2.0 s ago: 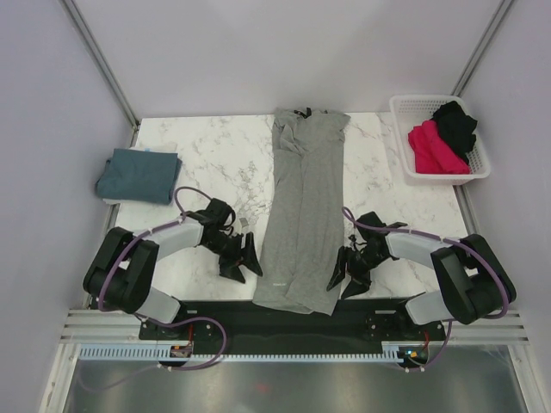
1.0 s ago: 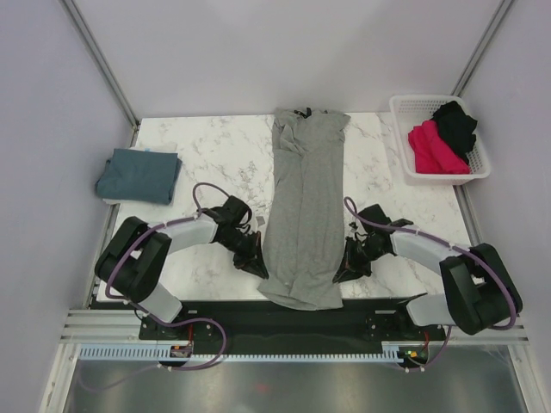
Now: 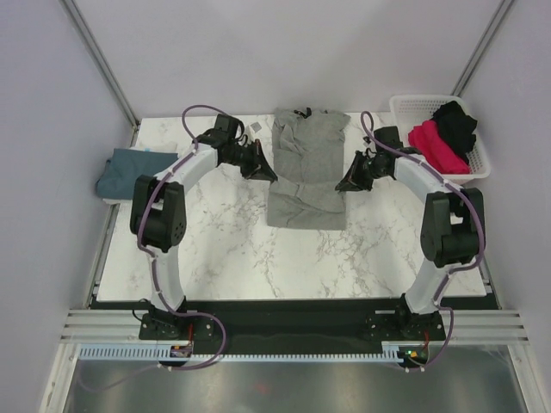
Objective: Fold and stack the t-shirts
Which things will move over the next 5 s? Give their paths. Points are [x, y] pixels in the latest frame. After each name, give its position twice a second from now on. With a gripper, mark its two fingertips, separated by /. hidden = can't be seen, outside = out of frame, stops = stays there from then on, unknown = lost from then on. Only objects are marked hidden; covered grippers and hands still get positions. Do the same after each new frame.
robot's left gripper: [277, 179]/[277, 179] [281, 156]/[281, 156] [276, 152]/[282, 151] [252, 169]/[265, 164] [257, 201]/[269, 192] [266, 209]/[278, 200] [274, 210]/[279, 206] [277, 214]/[281, 211] [275, 210]/[275, 210] [279, 216]/[279, 216] [282, 222]/[282, 222]
robot's right gripper: [337, 189]/[337, 189] [332, 164]/[332, 164] [332, 160]/[335, 162] [353, 174]/[361, 182] [344, 201]/[351, 209] [336, 203]/[343, 212] [338, 205]/[342, 210] [340, 208]/[340, 208] [344, 217]/[344, 217] stops

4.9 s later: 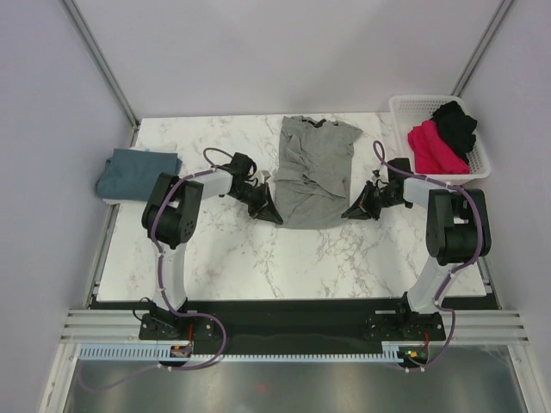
robot's left gripper: [282, 222]/[282, 222] [282, 219]/[282, 219] [251, 203]/[274, 201] [237, 219]/[261, 220] [263, 220]/[282, 218] [272, 226]/[288, 223] [278, 227]/[290, 224] [277, 228]/[289, 226] [280, 224]/[280, 224] [281, 215]/[281, 215] [290, 222]/[290, 222]

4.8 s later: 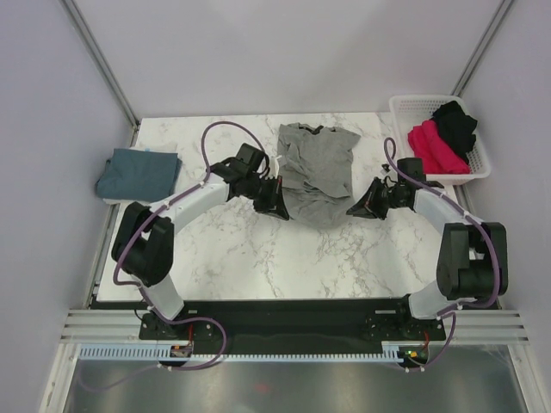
grey t-shirt: [316, 176] [314, 183] [312, 187] [312, 190] [312, 178] [308, 171] stops
robot's left gripper: [288, 218]/[288, 218] [284, 220]/[284, 220] [275, 225]/[275, 225] [273, 204]/[273, 204] [279, 157]/[279, 157] [264, 153]/[267, 153] [252, 165]/[273, 162] [264, 186]/[280, 175] [270, 180]/[283, 169] [280, 174]/[284, 171] [278, 174]/[278, 174]
robot's right gripper: [348, 213]/[348, 213] [353, 206]/[353, 206] [356, 208]/[356, 208] [350, 196]/[350, 196] [343, 149]/[343, 149] [320, 141]/[324, 144] [322, 128]/[331, 135] [317, 149]/[326, 157] [317, 160]/[326, 168] [317, 165]/[326, 172] [320, 161]/[331, 165]

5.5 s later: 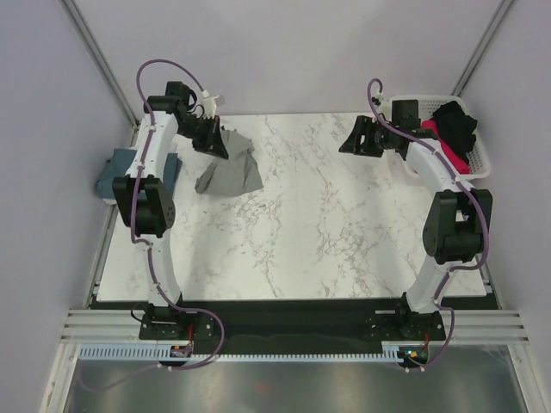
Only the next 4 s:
grey t-shirt: [229, 166] [190, 175] [167, 173] [160, 167] [155, 163] [152, 161] [148, 164] [144, 164] [142, 165]
robot's left gripper: [227, 157]/[227, 157] [184, 160]/[184, 160] [151, 154]/[151, 154] [136, 144]/[136, 144] [129, 141]/[129, 141] [118, 139]/[118, 139] [109, 149]/[109, 149] [110, 150]/[110, 150] [110, 136]/[138, 142]
robot's right gripper: [340, 150]/[353, 152] [346, 154]/[359, 157] [349, 154]/[362, 159] [349, 154]/[362, 158] [349, 153]/[362, 158] [349, 153]/[361, 158] stops

